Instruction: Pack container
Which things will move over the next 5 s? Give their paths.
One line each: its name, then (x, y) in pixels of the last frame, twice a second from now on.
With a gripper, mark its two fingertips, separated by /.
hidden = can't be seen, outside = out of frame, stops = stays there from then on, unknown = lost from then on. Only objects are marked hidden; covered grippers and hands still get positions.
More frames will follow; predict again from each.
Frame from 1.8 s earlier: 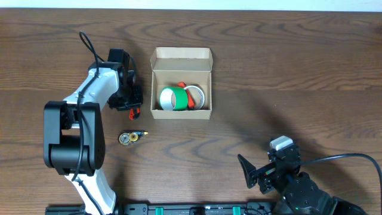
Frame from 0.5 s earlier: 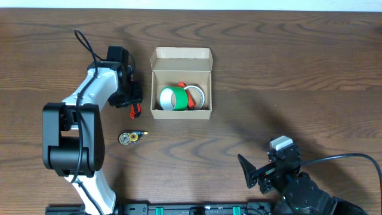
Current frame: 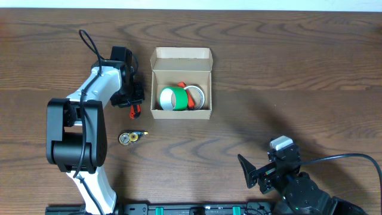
red utility knife: (134, 97) (133, 93) (131, 89) (129, 76) (154, 77) (178, 86) (186, 91) hidden hidden hidden (189, 100)
robot's left gripper: (132, 103)/(138, 102) (133, 103)/(137, 102) (130, 96)/(134, 95) (125, 83)/(129, 82) (150, 82)/(154, 83) (175, 98)/(179, 99) (177, 99)/(182, 103) (178, 96)/(181, 101) (183, 94)/(186, 99) (180, 88)/(188, 103) (132, 79)/(161, 82)

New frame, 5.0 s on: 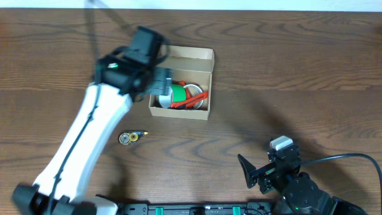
correction tape dispenser with yellow tip: (132, 137) (132, 137) (132, 137) (132, 137) (132, 137) (132, 137) (131, 136) (131, 134) (128, 130) (122, 113) (137, 92)
robot's left gripper: (132, 79)/(161, 82) (107, 136)/(126, 110) (122, 144)/(124, 116) (130, 148)/(127, 122) (131, 146)/(127, 127) (132, 144)/(130, 136) (133, 143)/(131, 136) (132, 141)/(131, 133) (131, 139)/(129, 132) (125, 120)/(123, 112) (123, 97)/(121, 89)

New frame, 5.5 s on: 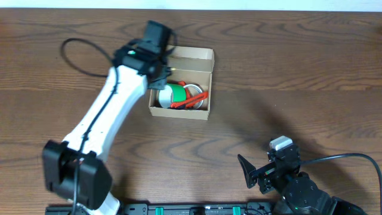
correction tape dispenser with yellow tip: (156, 70) (190, 83) hidden hidden (199, 107) stops
green tape roll: (173, 96) (173, 96) hidden hidden hidden (162, 96) stops
robot's left gripper: (158, 75)/(159, 67) (185, 91)/(188, 84) (187, 98)/(191, 91) (186, 102)/(196, 86) (187, 94)/(203, 70) (159, 84)/(182, 59) (113, 93)/(145, 71) (102, 112)/(136, 92) (93, 88)/(123, 65) (108, 56)/(109, 56) (126, 62)/(126, 61)
robot's right gripper: (240, 156)/(270, 141) (240, 156)/(270, 141) (240, 156)/(270, 141) (240, 156)/(270, 141) (240, 156)/(270, 141) (240, 156)/(270, 141) (240, 156)/(270, 141) (243, 149)/(275, 137) (282, 100)/(325, 101) (272, 55)/(275, 55) (252, 63)/(252, 63)

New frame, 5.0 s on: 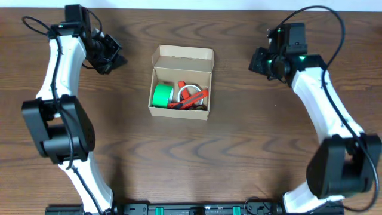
red utility knife: (189, 100) (189, 100) (189, 100) (189, 100) (191, 97) (191, 94) (190, 92) (185, 93) hidden hidden hidden
correction tape dispenser with yellow tip: (199, 107) (199, 107) (199, 107) (199, 107) (201, 104) (200, 100) (199, 97) (193, 99) hidden hidden hidden
cardboard box with hinged lid: (181, 82) (181, 82) (181, 82) (181, 82) (181, 77) (178, 71) (175, 68) (173, 76) (174, 83) (175, 90) (174, 90)
clear tape roll with white core: (190, 96) (190, 96) (190, 96) (190, 96) (192, 93) (191, 90) (189, 88) (184, 89) hidden hidden hidden
small orange-red tool: (186, 94) (186, 94) (186, 94) (186, 94) (187, 91) (185, 89) (184, 87) (179, 88) hidden hidden hidden
robot's left gripper: (126, 62)/(126, 61) (139, 72)/(140, 72) (151, 68)/(151, 68) (153, 67)/(153, 67) (156, 62)/(156, 61) (151, 56)/(151, 56) (152, 50)/(152, 50) (154, 51)/(154, 51) (151, 65)/(152, 65) (122, 64)/(122, 64) (117, 64)/(117, 64)
robot's right gripper: (252, 63)/(252, 63) (234, 70)/(234, 70) (218, 69)/(218, 69) (213, 69)/(213, 69) (208, 60)/(208, 60) (204, 48)/(204, 48) (198, 40)/(198, 40) (194, 46)/(194, 46) (198, 60)/(198, 60) (182, 83)/(182, 83) (182, 89)/(182, 89)

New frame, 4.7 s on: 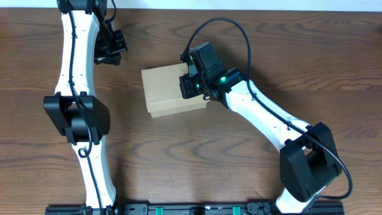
robot's left gripper: (117, 64)/(118, 63) (117, 64)/(117, 64) (105, 58)/(126, 52) (95, 46)/(127, 36) (82, 74)/(126, 76) (85, 141)/(125, 145) (97, 159)/(132, 163) (98, 160)/(132, 164) (80, 146)/(117, 144) (75, 152)/(108, 143) (81, 157)/(112, 149)
robot's right gripper: (183, 85)/(183, 85) (180, 90)/(180, 90) (168, 89)/(193, 76) (207, 82)/(239, 69) (249, 132)/(283, 114) (258, 160)/(290, 143) (253, 156)/(284, 141) stops

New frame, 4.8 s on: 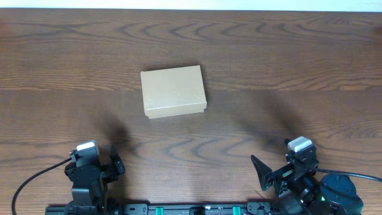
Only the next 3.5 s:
robot's right gripper: (253, 156)/(284, 141) (253, 156)/(284, 141) (253, 156)/(284, 141) (262, 150)/(295, 142) (263, 147)/(293, 148) (262, 148)/(291, 150) stops

